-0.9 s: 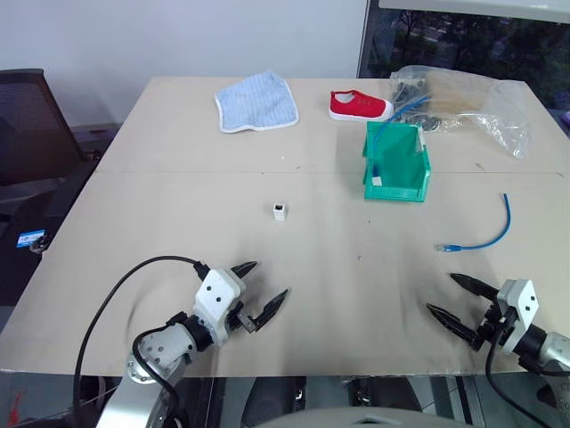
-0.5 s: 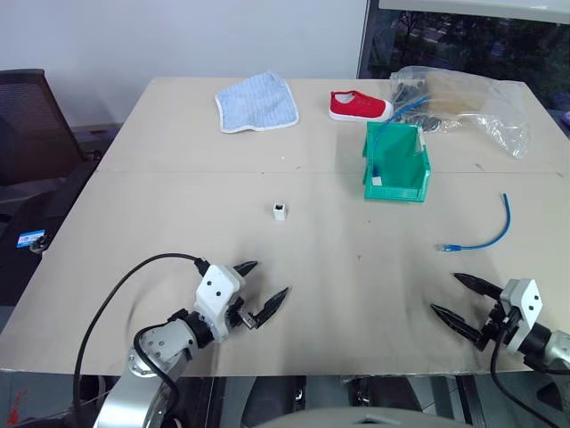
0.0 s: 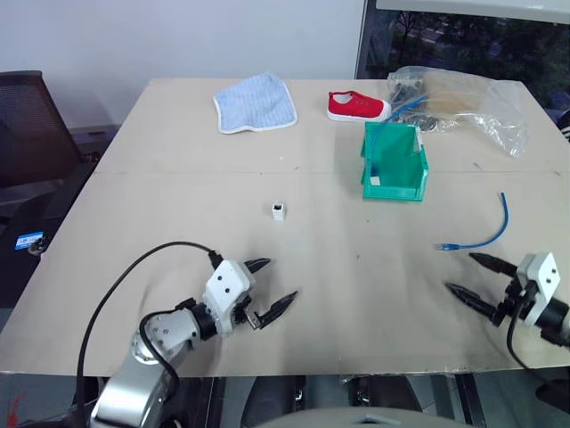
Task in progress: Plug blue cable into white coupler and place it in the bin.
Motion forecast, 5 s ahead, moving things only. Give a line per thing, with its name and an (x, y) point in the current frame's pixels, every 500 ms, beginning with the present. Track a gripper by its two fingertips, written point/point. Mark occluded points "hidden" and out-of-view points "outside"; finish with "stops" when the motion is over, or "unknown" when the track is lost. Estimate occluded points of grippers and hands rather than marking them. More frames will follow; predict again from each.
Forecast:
blue network cable: (488, 241) (488, 241) (475, 247) (409, 245) (393, 244) (403, 235) (417, 224) (427, 214) (431, 213) (443, 208) (456, 189)
left gripper: (271, 259)/(297, 291) (307, 241)/(320, 289) (304, 244)/(312, 295) (300, 240)/(308, 287) (325, 229)/(335, 267) (348, 228)/(355, 253) (368, 229)/(372, 242) (384, 230)/(385, 233) (386, 230)/(387, 233) (350, 205)/(364, 227) (248, 215)/(282, 218)
right gripper: (468, 253)/(444, 284) (465, 228)/(447, 258) (434, 243)/(430, 255) (372, 240)/(372, 255) (399, 240)/(385, 271) (405, 236)/(389, 264) (400, 231)/(385, 250) (393, 223)/(383, 235) (392, 219)/(388, 225) (401, 213)/(397, 218) (412, 196)/(408, 201)

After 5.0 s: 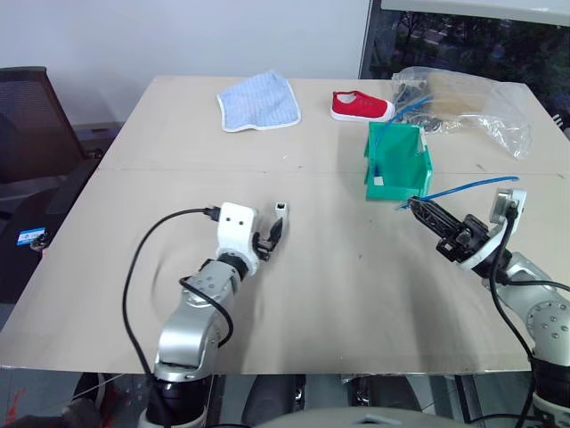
blue network cable: (456, 189) (454, 189) (452, 191) (411, 188) (405, 191) (402, 192) (388, 192) (380, 194) (392, 180) (400, 154) (406, 135)
white coupler: (280, 211) hidden hidden (355, 244) (357, 248) (357, 249) (352, 250) (347, 252) (359, 237) (374, 200) (387, 170)
left gripper: (248, 215)/(282, 218) (270, 208)/(302, 210) (283, 206)/(297, 205) (369, 246)/(373, 258) (370, 252)/(372, 264) (370, 253)/(372, 264) (366, 255)/(370, 266) (367, 245)/(370, 273) (356, 218)/(364, 250) (342, 190)/(363, 218) (322, 165)/(353, 191)
right gripper: (412, 196)/(408, 201) (409, 197)/(404, 202) (406, 198)/(402, 202) (362, 224)/(360, 233) (362, 233)/(361, 242) (359, 235)/(358, 244) (353, 238)/(352, 247) (348, 239)/(347, 248) (368, 211)/(366, 220) (405, 151)/(403, 158) (452, 101)/(427, 117)

